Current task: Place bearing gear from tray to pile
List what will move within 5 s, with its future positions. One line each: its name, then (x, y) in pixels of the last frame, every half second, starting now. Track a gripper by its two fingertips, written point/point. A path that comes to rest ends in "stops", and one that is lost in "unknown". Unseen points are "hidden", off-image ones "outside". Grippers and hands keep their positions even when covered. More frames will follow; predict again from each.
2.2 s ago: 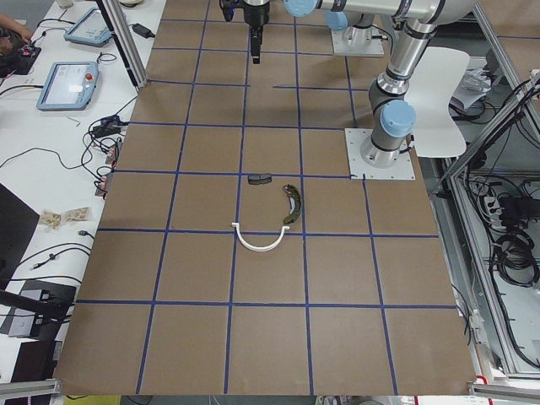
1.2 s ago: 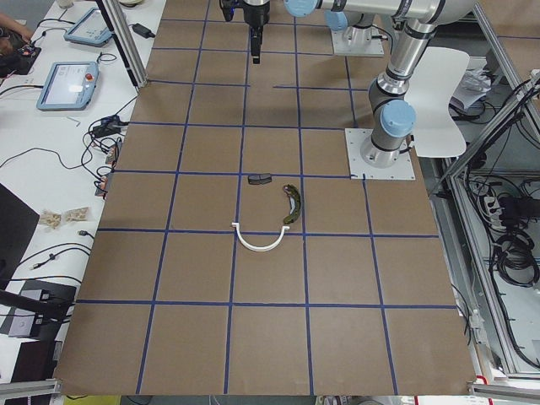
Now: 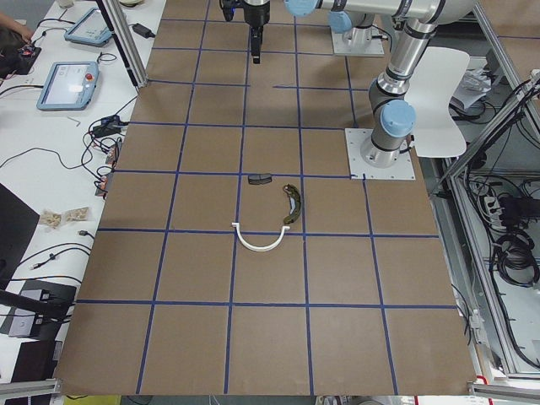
robot's left gripper: (257, 64)/(258, 47) (257, 64)/(259, 47) (257, 64)/(259, 47) (257, 63)/(259, 46) (257, 63)/(259, 46) (257, 64)/(259, 47) (251, 64)/(254, 47) (247, 71)/(250, 56) (249, 80)/(249, 66) (247, 90)/(247, 78) (242, 92)/(242, 80)
robot's right gripper: outside outside (248, 20)/(249, 17) (242, 66)/(243, 63) (242, 83)/(245, 79) (235, 56)/(239, 50) (240, 4)/outside outside outside outside outside

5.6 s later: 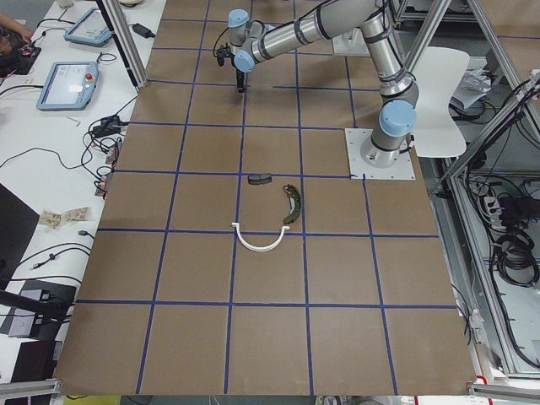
small black bearing gear: (243, 88) (241, 89) (240, 91) (239, 107) (238, 137) (243, 161) (252, 183) (260, 202) stops
small black bearing gear: hidden hidden hidden hidden (253, 40) (252, 51) (251, 70) (250, 86) stops
robot's left gripper: (241, 93)/(241, 83) (243, 92)/(243, 87) (242, 90)/(242, 87) (236, 107)/(237, 104) (239, 139)/(240, 135) (241, 171)/(242, 166) (251, 199)/(252, 194) (255, 202)/(257, 192) (244, 183)/(248, 163) (238, 125)/(240, 109) (242, 94)/(243, 78)
robot's right gripper: outside outside outside outside (255, 30)/(257, 27) (255, 67)/(257, 65) (252, 85)/(255, 83) (236, 51)/(246, 42) outside outside outside

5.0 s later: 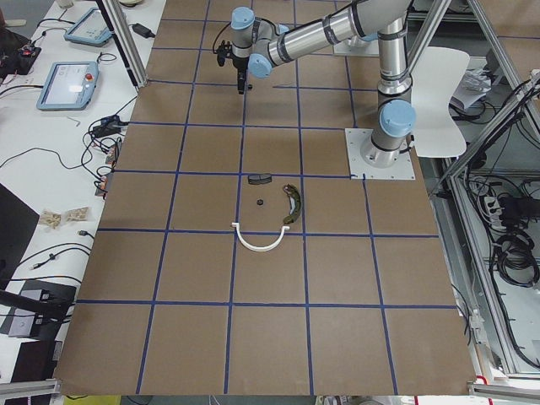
small black bearing gear: (250, 86) (250, 86) (250, 86) hidden hidden hidden hidden (247, 86) (238, 109) (238, 139) (245, 165)
robot's left gripper: (241, 95)/(243, 79) (251, 89)/(250, 75) (256, 91)/(254, 77) (251, 91)/(249, 77) (249, 94)/(248, 83) (251, 93)/(251, 83) (251, 90)/(251, 85) (248, 88)/(248, 85) (238, 108)/(238, 105) (239, 141)/(240, 137) (244, 167)/(245, 162)

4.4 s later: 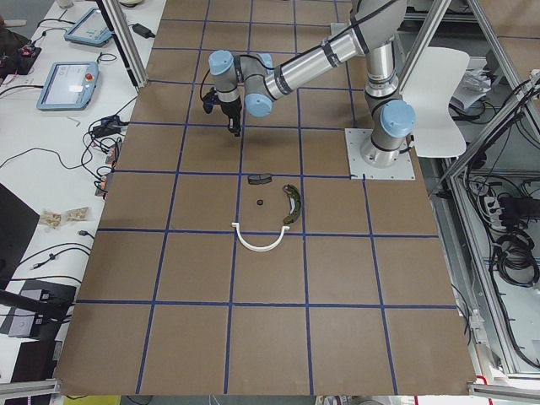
small black bearing gear: (237, 134) (244, 160) (250, 185) (253, 197) stops
robot's left gripper: (238, 136)/(238, 132) (243, 162)/(244, 158) (250, 190)/(251, 185) (255, 201)/(256, 196) (254, 199)/(255, 194) (253, 198)/(255, 191) (249, 201)/(254, 181) (236, 163)/(240, 144) (238, 104)/(241, 86) (246, 71)/(247, 53) (245, 67)/(247, 50)

